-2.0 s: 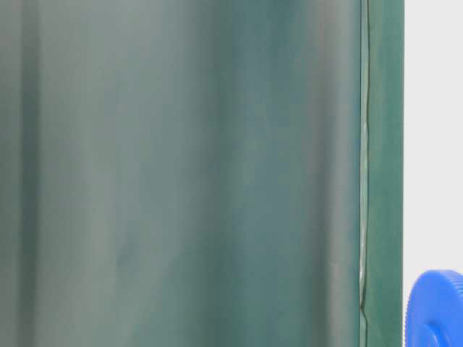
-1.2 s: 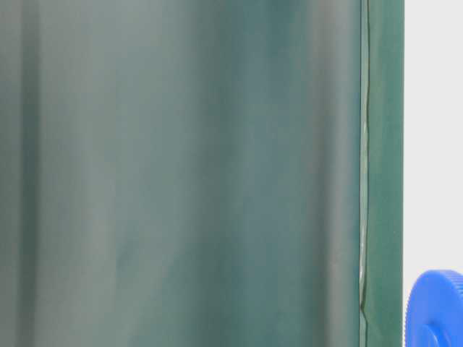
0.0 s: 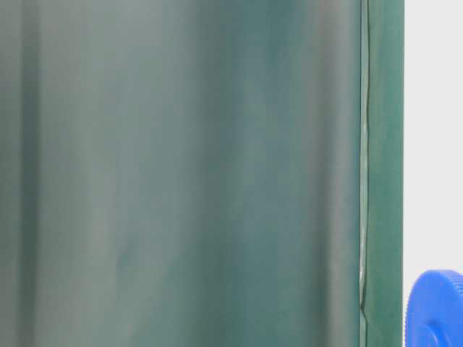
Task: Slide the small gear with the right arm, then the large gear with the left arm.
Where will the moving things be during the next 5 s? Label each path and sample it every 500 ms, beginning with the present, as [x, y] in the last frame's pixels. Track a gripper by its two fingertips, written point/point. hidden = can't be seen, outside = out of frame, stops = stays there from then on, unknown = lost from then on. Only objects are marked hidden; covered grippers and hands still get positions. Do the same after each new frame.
small blue gear: hidden hidden hidden hidden hidden hidden [440, 203] [443, 239] [443, 239] [443, 238] [438, 179]
large blue gear: [436, 312] [436, 312] [436, 312] [436, 312] [436, 312] [436, 312] [437, 314] [438, 329] stops
right gripper: outside outside outside outside outside outside [421, 208]/[422, 202] [428, 247]/[430, 240] [428, 247]/[430, 240] [429, 244]/[431, 238] [419, 185]/[421, 179]

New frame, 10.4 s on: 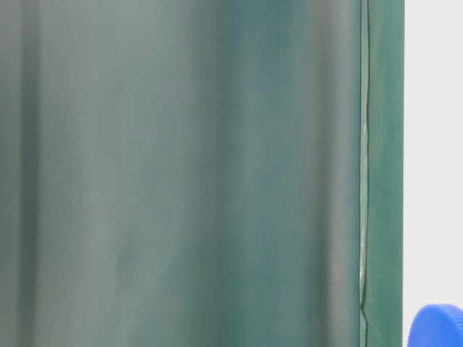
large blue gear: [438, 327] [437, 323] [433, 269] [430, 118] [432, 48] [433, 43] [432, 115] [431, 188] [430, 260] [432, 300] [433, 322]
left gripper: outside outside [413, 265]/[417, 270] [404, 113]/[408, 118] [407, 23]/[412, 27] [408, 9]/[413, 14] [407, 91]/[412, 95] [407, 172]/[412, 177] [406, 252]/[411, 257] outside outside

